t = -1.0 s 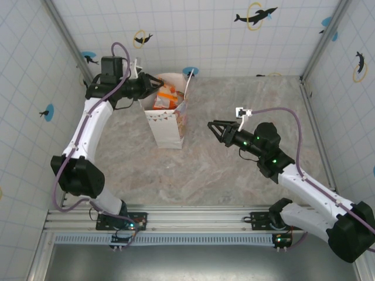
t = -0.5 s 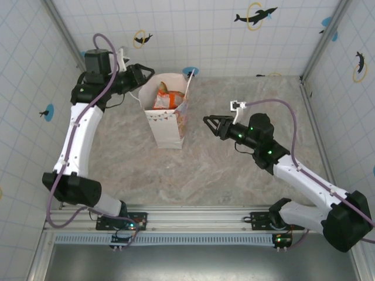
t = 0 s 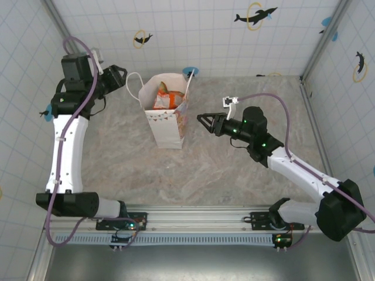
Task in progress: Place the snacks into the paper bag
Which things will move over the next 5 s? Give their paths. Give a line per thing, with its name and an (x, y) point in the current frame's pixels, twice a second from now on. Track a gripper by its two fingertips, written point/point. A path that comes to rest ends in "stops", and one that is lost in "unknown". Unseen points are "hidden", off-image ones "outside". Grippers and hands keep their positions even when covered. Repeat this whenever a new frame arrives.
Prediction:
white paper bag: (166, 111) (166, 111) (166, 110) (166, 110) (174, 113) (181, 115) (198, 119) (202, 120) stops
orange and white snack packet: (168, 101) (169, 101) (170, 101) (171, 100) (176, 101) (182, 102) (198, 108) (201, 112) stops
robot's left gripper: (115, 77)/(126, 71) (130, 88)/(137, 84) (138, 83)/(138, 83) (138, 82)/(138, 82) (149, 79)/(149, 79) (173, 80)/(173, 80) (194, 89)/(194, 89) (197, 92)/(200, 92) (162, 86)/(172, 82) (122, 104)/(141, 96) (108, 140)/(129, 135)
robot's right gripper: (198, 117)/(203, 116) (197, 117)/(202, 117) (192, 101)/(198, 101) (184, 77)/(188, 79) (175, 72)/(175, 72) (180, 74)/(180, 74) (206, 85)/(206, 85) (211, 89)/(212, 90) (226, 90)/(232, 93) (252, 105)/(262, 109) (257, 138)/(276, 144)

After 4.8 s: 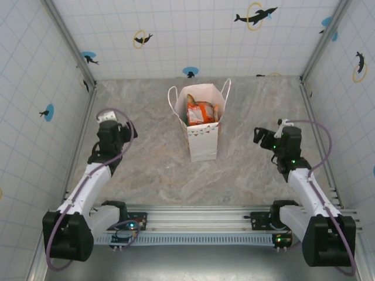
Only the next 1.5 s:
robot's left gripper: (110, 129)/(130, 122) (108, 151)/(128, 146) (103, 148)/(123, 141) (103, 149)/(122, 142)
robot's right gripper: (255, 128)/(273, 134) (257, 143)/(276, 147) (257, 145)/(278, 147) (259, 145)/(280, 147)

